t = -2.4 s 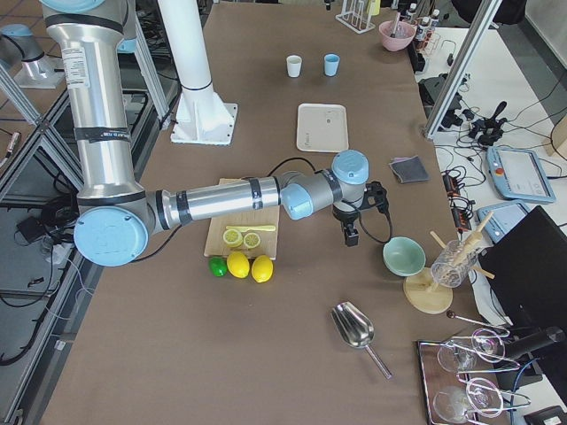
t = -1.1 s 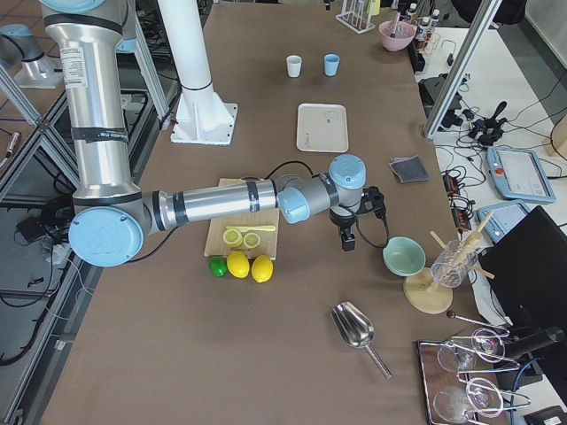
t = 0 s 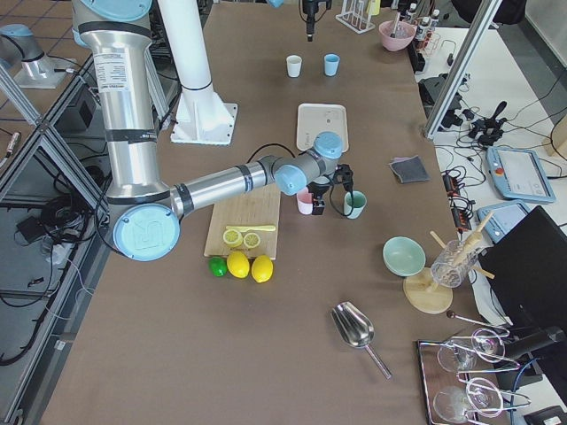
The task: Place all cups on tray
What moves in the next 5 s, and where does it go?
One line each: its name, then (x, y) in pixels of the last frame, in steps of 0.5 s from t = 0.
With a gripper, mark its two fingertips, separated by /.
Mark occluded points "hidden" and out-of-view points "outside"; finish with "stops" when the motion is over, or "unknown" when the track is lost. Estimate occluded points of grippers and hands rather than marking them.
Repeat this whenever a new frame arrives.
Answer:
white cup: (294, 66) (294, 66) (294, 66) (294, 67) (295, 67) (301, 72) (310, 80) (311, 90) (312, 99) stops
pink cup: (306, 201) (305, 198) (305, 195) (309, 180) (318, 152) (320, 136) stops
left gripper: (310, 42)/(310, 38) (304, 49)/(304, 46) (298, 57)/(298, 54) (295, 61)/(295, 58) (296, 62)/(296, 58) (302, 66)/(302, 63) (311, 75)/(311, 71) (313, 83)/(313, 80) (314, 92)/(314, 89) (320, 91)/(320, 87) (329, 79)/(329, 75)
right gripper: (317, 214)/(317, 206) (316, 210)/(316, 203) (314, 205)/(314, 199) (317, 188)/(317, 183) (324, 158)/(324, 154) (325, 141)/(325, 137) (324, 139)/(324, 135) (347, 168)/(346, 162) (369, 196)/(369, 190) (370, 214)/(370, 208) (360, 220)/(360, 213)

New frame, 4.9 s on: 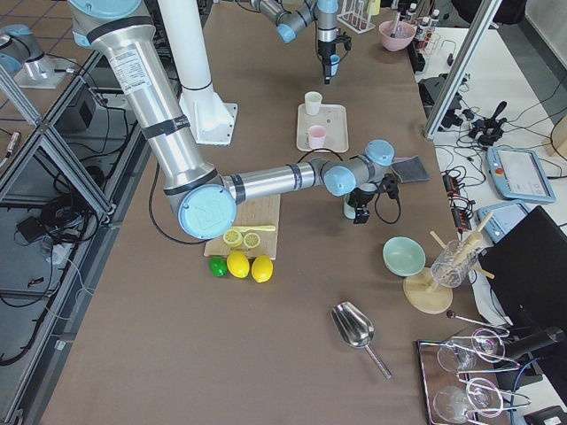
blue cup: (331, 65) (331, 65) (331, 65) (331, 65) (331, 65) (331, 69) (333, 82) (334, 95) (336, 105) stops
green cup: (354, 205) (354, 200) (353, 170) (347, 154) (339, 145) (333, 137) stops
left gripper: (327, 84)/(327, 80) (339, 61)/(339, 58) (338, 49)/(338, 46) (335, 51)/(335, 47) (331, 56)/(331, 53) (329, 63)/(329, 60) (331, 76)/(331, 73) (333, 89)/(333, 86) (336, 97)/(336, 94) (340, 80)/(340, 75) (332, 51)/(332, 47)
right gripper: (360, 223)/(360, 216) (361, 209)/(361, 203) (359, 177)/(359, 173) (354, 160)/(354, 156) (348, 149)/(347, 144) (345, 144)/(344, 139) (351, 162)/(351, 156) (358, 179)/(358, 173) (365, 195)/(365, 188) (369, 202)/(369, 196) (369, 239)/(369, 232)

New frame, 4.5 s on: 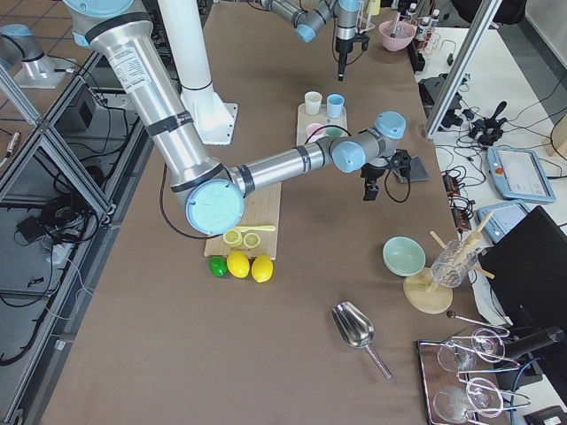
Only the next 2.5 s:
left gripper: (340, 81)/(340, 77) (332, 53)/(332, 49) (324, 24)/(324, 21) (321, 16)/(321, 13) stops
right gripper: (369, 200)/(369, 194) (369, 237)/(369, 230) (370, 274)/(369, 267) (369, 284)/(368, 277) stops

